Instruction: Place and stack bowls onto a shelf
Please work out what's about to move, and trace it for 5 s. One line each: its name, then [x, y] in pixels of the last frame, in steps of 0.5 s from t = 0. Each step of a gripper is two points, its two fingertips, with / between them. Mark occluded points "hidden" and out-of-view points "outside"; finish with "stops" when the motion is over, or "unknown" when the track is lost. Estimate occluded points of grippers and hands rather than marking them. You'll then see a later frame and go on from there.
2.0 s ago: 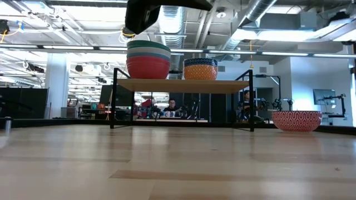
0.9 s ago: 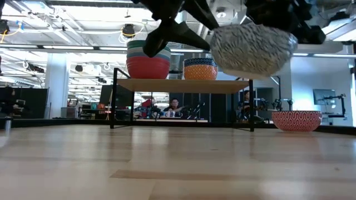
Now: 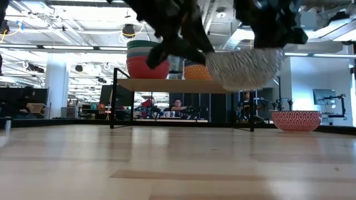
white floral bowl with red interior: [245, 69] [230, 118] [239, 117] [247, 115] [250, 110] [216, 108] [229, 109] [228, 53] [210, 22] [196, 42] [197, 49]
robot's left gripper: [201, 70]/[205, 67] [176, 115]/[183, 111] [178, 113]/[185, 108] [189, 124]/[194, 121] [191, 124]/[196, 121] [184, 128]/[188, 127] [188, 125]/[188, 125] [198, 66]/[198, 66] [194, 25]/[194, 25] [184, 42]/[184, 42] [187, 49]/[187, 49]
robot's right gripper: [255, 63]/[257, 64] [249, 111]/[251, 112] [244, 104]/[245, 105] [248, 105]/[249, 105] [261, 100]/[262, 101] [249, 73]/[254, 79] [262, 42]/[266, 53] [271, 0]/[275, 13] outside/[272, 6] [258, 11]/[262, 20] [255, 19]/[260, 27]

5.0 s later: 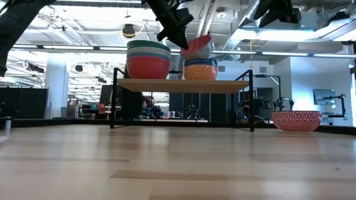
white floral bowl with red interior: [197, 49] [196, 53] [198, 59] stops
robot's left gripper: [187, 49]/[187, 49] [186, 49]/[187, 49] [182, 43]/[186, 42] [166, 23]/[170, 21] [160, 26]/[165, 25] [159, 27]/[163, 25] [159, 27]/[163, 25] [157, 28]/[161, 27] [156, 28]/[161, 27] [178, 40]/[182, 40] [180, 54]/[183, 55]
robot's right gripper: [255, 19]/[260, 27] [255, 20]/[259, 28] [232, 18]/[236, 25] [190, 32]/[193, 37] [178, 46]/[181, 50] [185, 57]/[189, 59] [185, 39]/[188, 42] [179, 55]/[182, 56] [188, 50]/[191, 51] [212, 40]/[214, 43] [223, 58]/[225, 60]

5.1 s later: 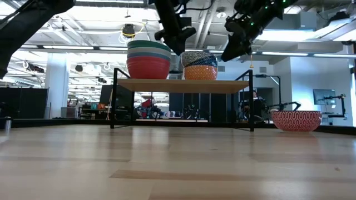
robot's left gripper: [180, 56]/[183, 56] [179, 61]/[183, 62] [174, 63]/[177, 65] [173, 67]/[176, 69] [177, 57]/[180, 59] [176, 61]/[179, 63] [176, 61]/[179, 63] [177, 61]/[180, 63] [178, 65]/[181, 67] [180, 51]/[184, 52] [192, 32]/[196, 31]
robot's right gripper: [221, 58]/[223, 61] [217, 67]/[219, 69] [216, 66]/[218, 68] [215, 65]/[218, 68] [217, 58]/[219, 60] [219, 62]/[221, 65] [218, 61]/[220, 63] [214, 63]/[216, 66] [215, 64]/[217, 66] [223, 51]/[225, 54] [253, 39]/[257, 43]

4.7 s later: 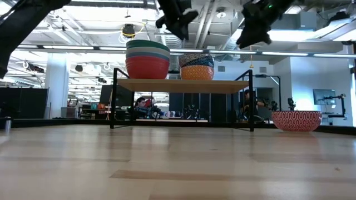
red wavy-patterned bowl: [296, 121] [296, 121] [296, 121] [296, 121] [296, 121] [295, 115] [281, 90] [250, 80] [237, 66] [235, 51] [228, 30]
robot's left gripper: [184, 41]/[187, 42] [199, 25]/[204, 23] [208, 10]/[213, 7] [196, 24]/[202, 19] [196, 41]/[202, 36] [193, 43]/[199, 38] [214, 56]/[221, 49] [217, 59]/[225, 51] [212, 64]/[218, 59] [220, 58]/[220, 58] [215, 45]/[215, 45]
robot's right gripper: [234, 45]/[237, 49] [270, 41]/[275, 45] [303, 72]/[310, 73] [320, 102]/[330, 102] [315, 115]/[324, 115] [314, 114]/[315, 115] [296, 90]/[297, 90] [267, 78]/[268, 78] [246, 57]/[247, 57] [245, 44]/[245, 44] [257, 26]/[260, 30]

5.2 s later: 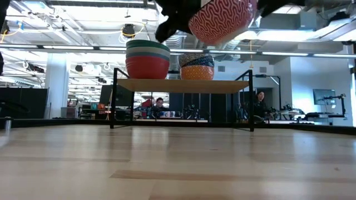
red wavy-patterned bowl: [223, 19] [216, 15] [209, 12] [195, 36] [193, 49] stops
robot's left gripper: [211, 36]/[211, 36] [205, 23]/[205, 23] [200, 19]/[200, 19] [183, 44]/[183, 44] [185, 55]/[185, 55] [184, 55]/[187, 53] [183, 30]/[187, 28] outside outside outside outside
robot's right gripper: [258, 12]/[262, 20] [259, 2]/[264, 11] outside/[265, 3] [260, 4]/[263, 12] [257, 13]/[261, 20] [257, 16]/[261, 23] [250, 14]/[253, 20] [243, 4]/[243, 11] outside outside outside

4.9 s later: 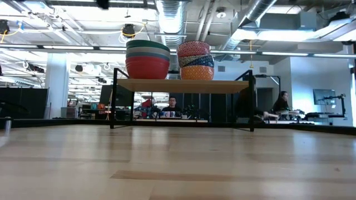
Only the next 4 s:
robot's left gripper: outside outside [88, 23]/[88, 23] [89, 34]/[89, 34] [83, 44]/[83, 44] stops
robot's right gripper: outside [286, 5]/[286, 5] [288, 36]/[288, 36] [285, 45]/[285, 46] [286, 49]/[285, 50] stops

